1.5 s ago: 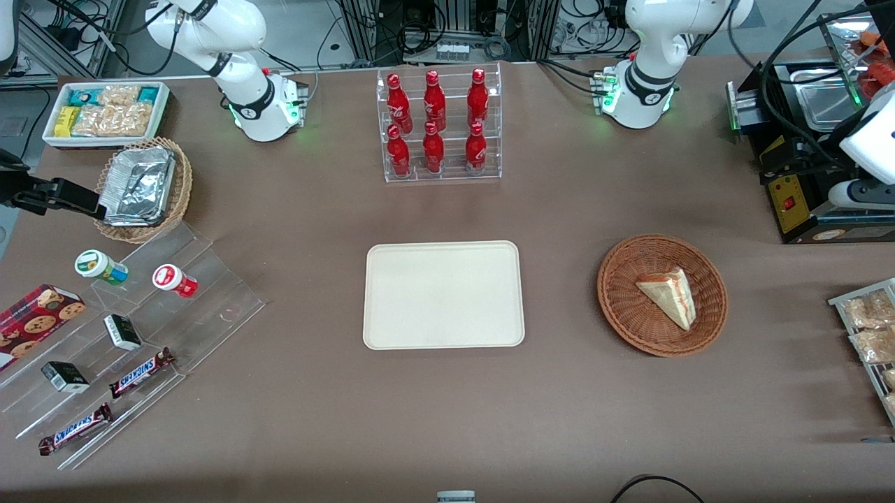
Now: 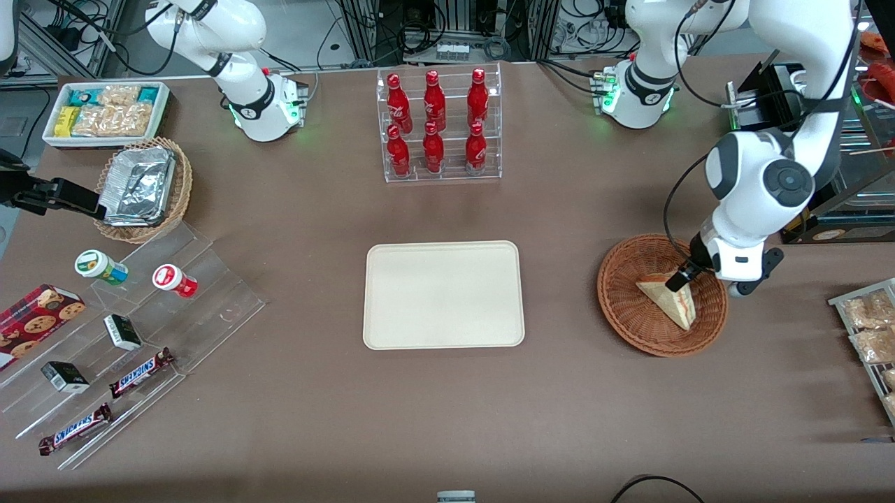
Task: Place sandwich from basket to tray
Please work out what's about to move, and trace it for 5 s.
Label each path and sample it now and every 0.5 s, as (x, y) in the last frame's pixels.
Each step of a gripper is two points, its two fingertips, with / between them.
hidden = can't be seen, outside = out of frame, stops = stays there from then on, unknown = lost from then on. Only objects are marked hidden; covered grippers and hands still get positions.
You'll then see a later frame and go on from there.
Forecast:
triangular sandwich: (670, 295) (670, 295) (677, 281) (609, 260) (538, 238) (493, 259) (451, 282) (445, 288) stops
gripper: (670, 287)/(695, 262) (663, 293)/(677, 276) (672, 272)/(680, 265) (648, 215)/(655, 212) (530, 206)/(539, 203) (458, 231)/(465, 230) (449, 259)/(456, 258) (441, 270)/(448, 269) (434, 272)/(456, 269) (431, 263)/(472, 253) (500, 238)/(546, 218)

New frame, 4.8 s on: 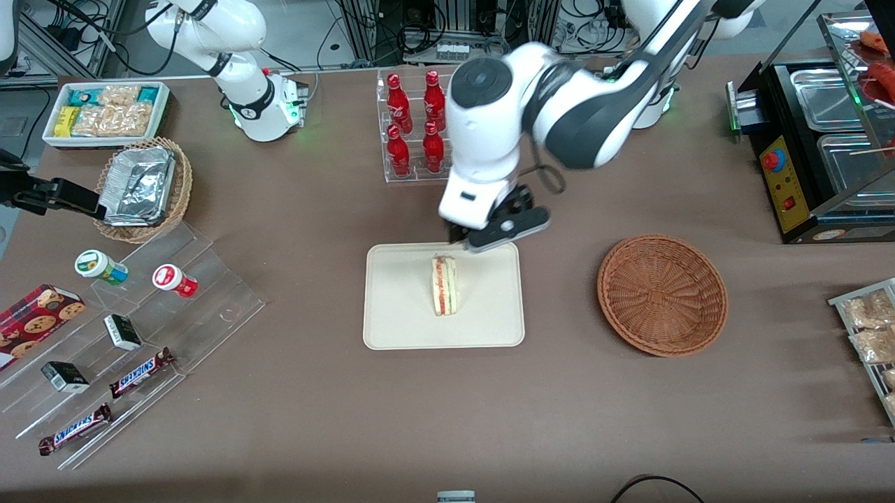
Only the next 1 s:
gripper: (468, 246)/(513, 229) (552, 242)/(601, 222) (637, 237)/(693, 224)

